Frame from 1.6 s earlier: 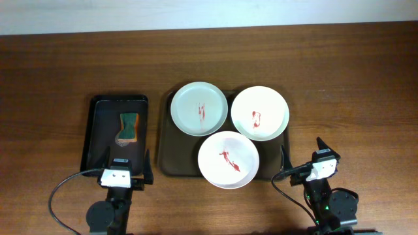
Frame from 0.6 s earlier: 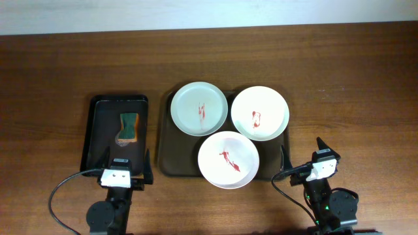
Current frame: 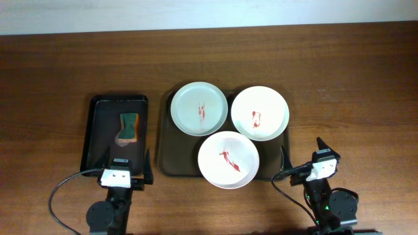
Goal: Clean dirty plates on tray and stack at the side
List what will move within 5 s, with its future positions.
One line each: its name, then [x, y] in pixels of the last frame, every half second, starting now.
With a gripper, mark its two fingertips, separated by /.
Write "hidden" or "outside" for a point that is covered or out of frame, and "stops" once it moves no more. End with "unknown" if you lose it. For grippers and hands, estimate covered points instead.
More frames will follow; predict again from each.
green and orange sponge: [128, 127] [128, 127] [128, 127] [128, 127] [129, 130] [134, 140] [142, 133] [163, 133] [183, 133] [204, 133] [213, 143]
small black tray: [115, 135] [115, 135] [115, 135] [115, 135] [115, 135] [116, 135] [119, 134] [122, 134] [125, 134] stops
robot's left gripper: [111, 147]/[147, 150] [111, 147]/[147, 151] [114, 138]/[149, 141] [118, 122]/[137, 122] [131, 129]/[131, 129] [135, 142]/[135, 142] [146, 132]/[146, 132] [150, 130]/[150, 130] [154, 129]/[154, 129] [201, 134]/[201, 134] [237, 155]/[237, 155]
robot's right gripper: [283, 147]/[316, 138] [282, 147]/[315, 141] [272, 140]/[302, 136] [267, 134]/[296, 129] [267, 134]/[296, 129] [255, 154]/[271, 152] [251, 155]/[266, 154] [252, 156]/[266, 154] [253, 159]/[267, 158] [257, 160]/[260, 159] [258, 158]/[258, 158]

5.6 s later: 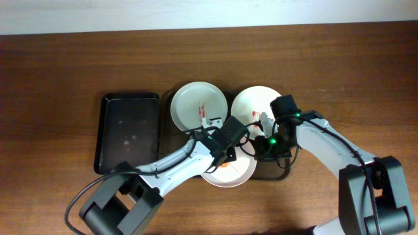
green and orange sponge: [225, 155] [235, 165] [230, 164] [211, 152] [208, 150] [206, 151] [213, 158] [216, 163] hidden [140, 132] [133, 135]
pale pink plate: [227, 159] [228, 162] [217, 157] [201, 147] [200, 147] [199, 147] [201, 148] [205, 149] [215, 143] [229, 118] [254, 98]
pale blue-green plate: [199, 109] [199, 109] [195, 102] [189, 92] [189, 92] [189, 91] [191, 87] stops
robot's left gripper: [220, 153]/[220, 153] [242, 164]/[242, 164] [221, 157]/[221, 157] [203, 146]/[203, 146] [206, 147]/[206, 147] [201, 148]/[201, 148] [194, 136]/[194, 136] [209, 162]/[209, 162] [177, 139]/[177, 139] [131, 131]/[131, 131] [131, 134]/[131, 134]
robot's right gripper: [256, 158]/[256, 158] [257, 159]/[257, 159] [257, 160]/[257, 160] [233, 147]/[243, 146] [226, 148]/[235, 151] [224, 150]/[225, 151] [229, 158]/[229, 158] [230, 158]/[230, 158] [242, 154]/[242, 154] [260, 113]/[260, 113] [268, 105]/[268, 105]

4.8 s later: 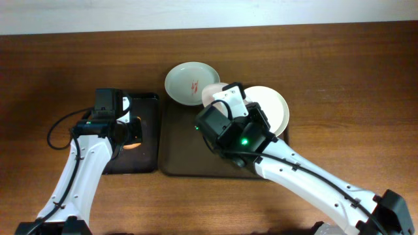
green and orange sponge: [133, 134] [133, 136] [135, 150] [136, 156] [137, 153] [138, 150] [138, 149] [139, 148] [140, 129] [135, 108] [139, 111]
pale pink plate: [222, 101] [301, 93] [316, 108] [322, 114] stops
pale blue-green plate: [192, 84] [192, 84] [192, 84] [192, 84] [192, 84] [192, 84] [190, 92] [197, 114] [202, 126] stops
robot's left gripper: [131, 134]/[131, 134] [130, 134]/[132, 134] [127, 135]/[136, 134] [134, 155]/[143, 154] [139, 150]/[139, 150] [140, 149]/[140, 149] [140, 149]/[140, 149] [140, 149]/[140, 149] [141, 135]/[141, 135] [133, 112]/[133, 112] [134, 116]/[134, 116]
robot's right gripper: [255, 106]/[255, 106] [329, 107]/[329, 107] [323, 107]/[335, 117] [229, 95]/[246, 91] [217, 85]/[236, 83] [200, 91]/[215, 93] [206, 98]/[216, 102] [228, 127]/[228, 127] [233, 134]/[233, 134] [233, 133]/[233, 133] [226, 138]/[226, 138]

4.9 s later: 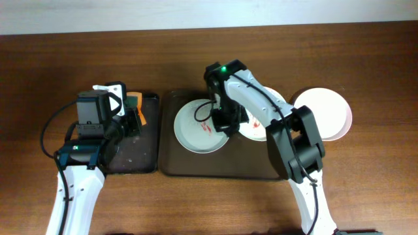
green and orange sponge: [135, 108] [153, 123] [177, 118] [192, 121] [194, 124] [202, 134] [197, 134] [196, 134] [196, 132] [192, 131] [197, 124]
pale blue-green plate: [202, 126] [202, 126] [203, 126] [202, 127] [196, 131] [195, 131] [195, 129] stops
robot's left gripper: [134, 113]/[134, 113] [152, 125]/[152, 125] [182, 120]/[182, 120] [191, 123]/[191, 123] [191, 125]/[191, 125] [201, 135]/[201, 135] [194, 138]/[194, 138] [192, 139]/[192, 139] [197, 129]/[197, 129] [189, 132]/[189, 132] [199, 127]/[199, 127]
robot's right gripper: [227, 137]/[228, 137] [221, 132]/[229, 131] [221, 105]/[229, 101] [219, 112]/[226, 109] [219, 120]/[219, 120] [211, 120]/[217, 119] [211, 116]/[218, 114] [211, 113]/[223, 108] [215, 120]/[215, 120] stops

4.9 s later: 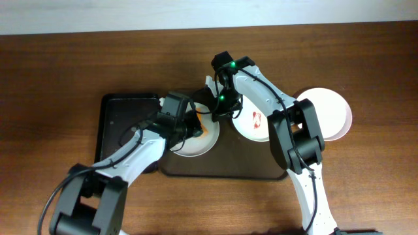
green and orange sponge: [199, 123] [190, 128] [165, 123] [151, 135] [140, 144] [140, 144] [140, 144] [140, 144] [140, 144] [140, 144] [140, 129]
pale blue-green plate: [192, 129] [192, 129] [193, 130] hidden hidden [262, 93] [310, 99] [323, 114] stops
cream white plate: [260, 114] [260, 114] [260, 114] [260, 114] [260, 114] [260, 114] [259, 116] [251, 122] [234, 129] [223, 134] [222, 133]
robot's left gripper: [197, 125]/[197, 125] [191, 133]/[191, 133] [164, 127]/[164, 127] [140, 138]/[140, 138] stops
robot's right gripper: [215, 121]/[215, 121] [215, 121]/[215, 121] [217, 123]/[217, 123] [251, 105]/[251, 105] [242, 99]/[242, 99] [284, 89]/[285, 89] [340, 123]/[341, 124] [286, 123]/[298, 127] [263, 136]/[263, 136] [244, 117]/[254, 117] [249, 137]/[249, 137]

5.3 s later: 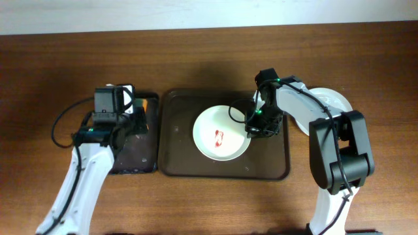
green and orange sponge: [140, 115] [124, 83] [127, 83] [147, 114] [180, 127] [202, 135] [177, 136] [152, 137] [137, 136] stops
cream white plate: [221, 133] [221, 133] [221, 133] [221, 133] [219, 134] [220, 134] [230, 126] [241, 117] [248, 112] hidden [294, 93]
robot's left gripper: [137, 115]/[137, 115] [120, 84]/[120, 84] [120, 85]/[120, 85] [147, 129]/[147, 129] [178, 120]/[178, 120] [220, 140]/[220, 140] [193, 132]/[193, 132] [134, 125]/[134, 125] [131, 135]/[142, 133] [115, 126]/[147, 123] [116, 128]/[148, 125]
robot's right gripper: [249, 137]/[249, 137] [249, 137]/[249, 137] [249, 137]/[249, 137] [249, 137]/[249, 137] [247, 137]/[247, 137] [242, 140]/[242, 140] [242, 141]/[242, 141] [255, 123]/[255, 123] [278, 102]/[278, 102] [282, 93]/[282, 93] [356, 118]/[356, 118]

